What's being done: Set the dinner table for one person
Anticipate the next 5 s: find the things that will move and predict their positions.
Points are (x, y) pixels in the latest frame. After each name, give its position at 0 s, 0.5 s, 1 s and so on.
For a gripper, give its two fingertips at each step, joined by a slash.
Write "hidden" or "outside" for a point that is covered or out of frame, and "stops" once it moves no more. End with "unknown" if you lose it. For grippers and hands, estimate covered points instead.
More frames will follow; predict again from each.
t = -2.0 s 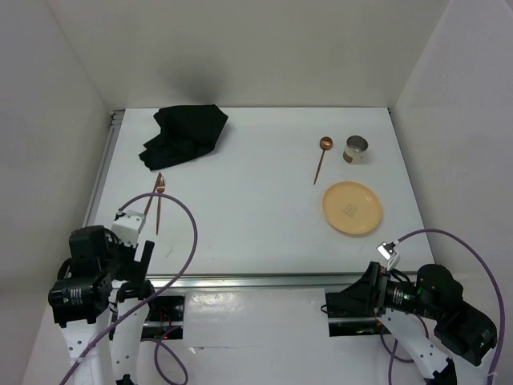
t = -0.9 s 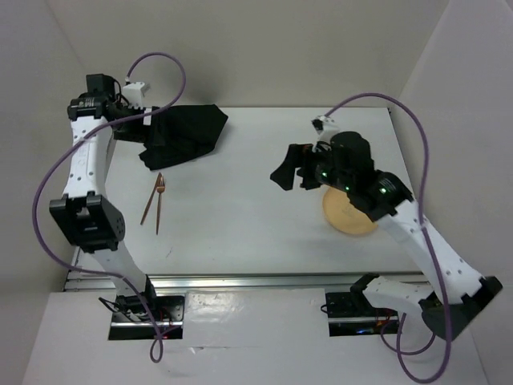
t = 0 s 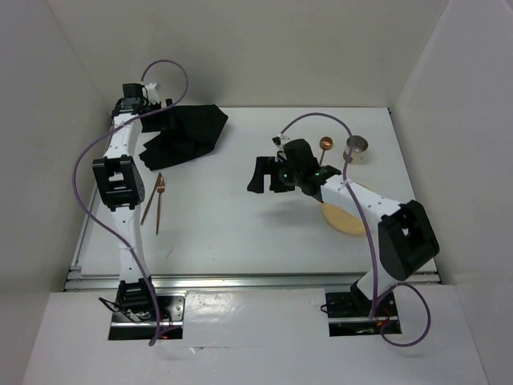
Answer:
black cloth placemat: (184, 135) (189, 132) (209, 135) (216, 202) (214, 208) (209, 198) (204, 181) (209, 193) (218, 198) (231, 185) (230, 182)
robot's left gripper: (161, 129)/(180, 126) (181, 125)/(181, 125) (200, 122)/(200, 122) (193, 173)/(193, 173) (192, 177)/(192, 177) (183, 174)/(183, 174) (159, 158)/(159, 158) (158, 183)/(158, 183) (179, 172)/(179, 172) (169, 154)/(189, 155) (160, 191)/(180, 194)
robot's right gripper: (249, 187)/(269, 186) (248, 186)/(269, 186) (268, 188)/(289, 191) (263, 212)/(282, 206) (247, 266)/(260, 247) (259, 257)/(259, 257) (261, 196)/(261, 195) (269, 218)/(270, 217) (261, 176)/(262, 175) (284, 134)/(305, 140) (280, 197)/(303, 200)

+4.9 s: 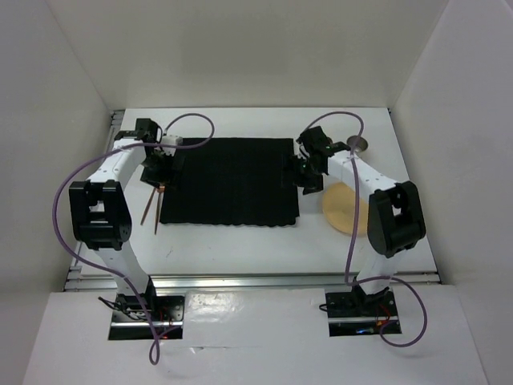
black cloth placemat: (231, 182) (231, 184) (240, 193) (248, 199) (246, 201) stops
robot's left gripper: (160, 187)/(180, 190) (157, 184)/(178, 188) (157, 184)/(177, 189) (177, 195)/(196, 204) (182, 213)/(197, 222) (180, 223)/(195, 234) (180, 207)/(196, 218) (175, 189)/(193, 200) (171, 195)/(188, 204) (179, 189)/(195, 198) (185, 183)/(201, 192)
robot's right gripper: (279, 190)/(302, 193) (289, 206)/(289, 206) (298, 216)/(298, 216) (302, 214)/(319, 216) (298, 208)/(298, 208) (295, 210)/(295, 210) (297, 208)/(297, 208) (344, 179)/(360, 200) (352, 208)/(359, 233) (352, 214)/(360, 239) (352, 215)/(362, 239)

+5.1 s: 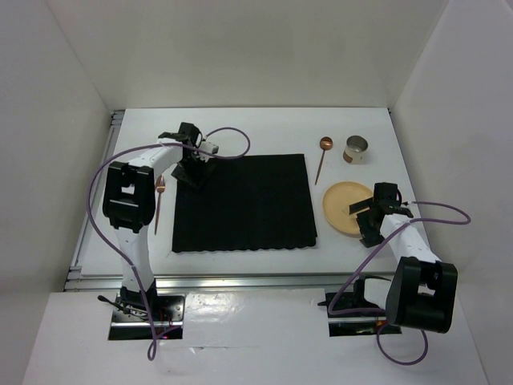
tan round plate: (352, 208) (352, 208) (352, 208) (352, 207) (350, 204) (347, 202) (346, 161) (258, 182) (243, 199) (243, 207) (244, 209)
robot's left gripper: (186, 184)/(202, 193) (188, 183)/(203, 191) (189, 182)/(205, 190) (187, 176)/(204, 184) (169, 158)/(190, 166) (147, 164)/(171, 171) (143, 167)/(166, 172) (138, 174)/(162, 178) (137, 177)/(161, 181) stops
robot's right gripper: (353, 215)/(362, 239) (355, 215)/(365, 239) (354, 215)/(365, 238) (355, 215)/(365, 237) (357, 229)/(358, 231) (356, 228)/(356, 228) (364, 186)/(364, 186) (271, 183)/(271, 183) (271, 199)/(271, 199) (270, 206)/(270, 206) (268, 200)/(282, 199)

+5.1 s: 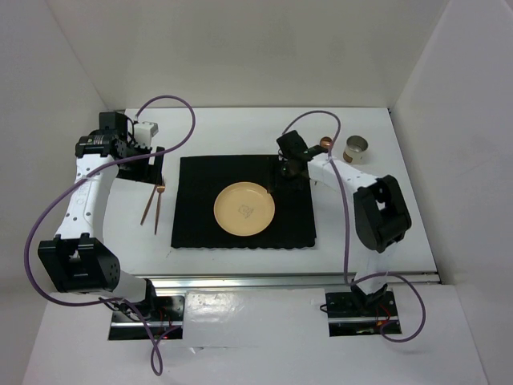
copper spoon: (323, 156) (323, 156) (323, 157) (321, 159) (310, 180) (302, 203) (300, 209) stops
copper fork: (159, 203) (159, 203) (159, 203) (159, 203) (159, 203) (159, 203) (159, 203) (159, 203) (159, 203) (163, 203) (175, 195)
robot's left gripper: (138, 178)/(161, 182) (137, 180)/(161, 184) (136, 183)/(159, 187) (136, 184)/(160, 188) (139, 184)/(162, 188) (141, 184)/(164, 187) (142, 185)/(165, 189) (145, 206)/(163, 210) (151, 209)/(164, 213) (163, 208)/(163, 208) (171, 205)/(171, 205)
robot's right gripper: (269, 190)/(286, 190) (317, 155)/(329, 159) (320, 158)/(329, 160) (324, 161)/(324, 161) (306, 163)/(306, 163) (301, 204)/(301, 204) (295, 208)/(305, 208) (291, 186)/(309, 188) (291, 182)/(309, 183) stops

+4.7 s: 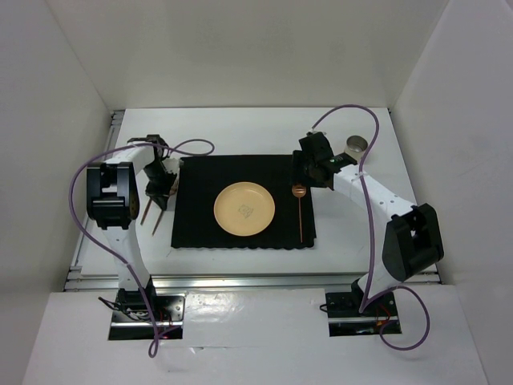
copper fork: (166, 204) (181, 189) (191, 195) (195, 203) stops
copper knife: (151, 198) (151, 198) (151, 198) (151, 198) (151, 198) (151, 198) (151, 198) (151, 199) (155, 189) (165, 168) (175, 159)
robot's left gripper: (166, 209)/(166, 209) (175, 186)/(175, 186) (194, 200)/(194, 200) (197, 208)/(197, 208) (187, 206)/(204, 204) (163, 184)/(182, 183) (138, 202)/(157, 206) (150, 210)/(150, 210) (157, 204)/(157, 204) (167, 180)/(167, 180) (183, 167)/(183, 167)
robot's right gripper: (293, 181)/(311, 183) (294, 182)/(312, 183) (294, 183)/(312, 185) (297, 184)/(315, 186) (297, 185)/(316, 187) (296, 185)/(315, 187) (292, 187)/(310, 189) (292, 189)/(310, 191) (278, 194)/(296, 193) (216, 201)/(231, 192) (189, 195)/(199, 188)

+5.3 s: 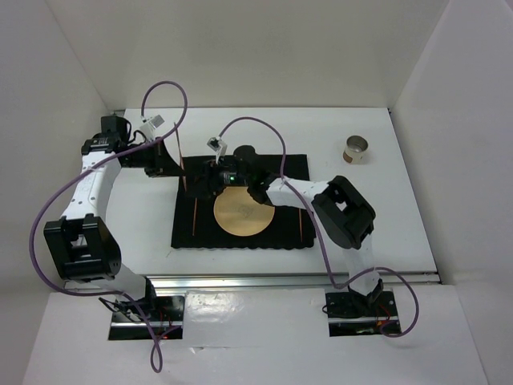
copper knife: (180, 156) (179, 157) (197, 153) (243, 175) (284, 210) stops
robot's left gripper: (185, 173)/(185, 173) (185, 173)/(185, 173) (178, 174)/(187, 171) (152, 171)/(166, 169) (148, 176)/(163, 174) stops
robot's right gripper: (185, 194)/(193, 189) (184, 190)/(185, 190) (192, 188)/(192, 188) (262, 189)/(262, 189) (295, 229)/(295, 229) (290, 232)/(290, 232) (288, 231)/(289, 231) (285, 226)/(292, 226) (288, 221)/(289, 221) (291, 223)/(291, 223) (290, 231)/(290, 231)

